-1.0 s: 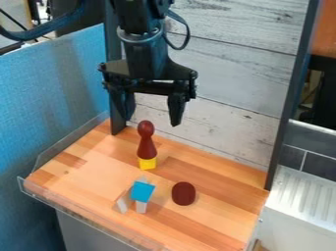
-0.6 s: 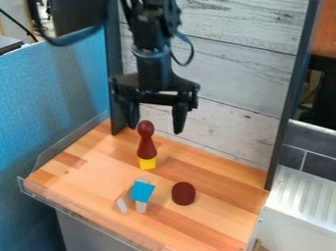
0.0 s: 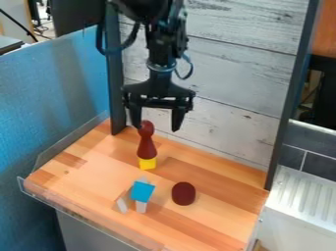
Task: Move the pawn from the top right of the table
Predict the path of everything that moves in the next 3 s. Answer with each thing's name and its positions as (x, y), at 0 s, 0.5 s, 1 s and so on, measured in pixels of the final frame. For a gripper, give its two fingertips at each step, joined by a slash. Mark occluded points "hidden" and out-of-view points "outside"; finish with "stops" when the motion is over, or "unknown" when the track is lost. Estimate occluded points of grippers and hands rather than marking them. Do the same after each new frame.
dark red wooden pawn: (146, 141) (146, 141) (146, 141) (144, 142) (158, 134) (178, 150) (202, 174)
black robot gripper: (138, 128)/(175, 131) (129, 129)/(163, 130) (126, 137)/(157, 138) (128, 140)/(151, 141) (141, 133)/(164, 133) (160, 147)/(186, 150) (184, 168)/(209, 174)

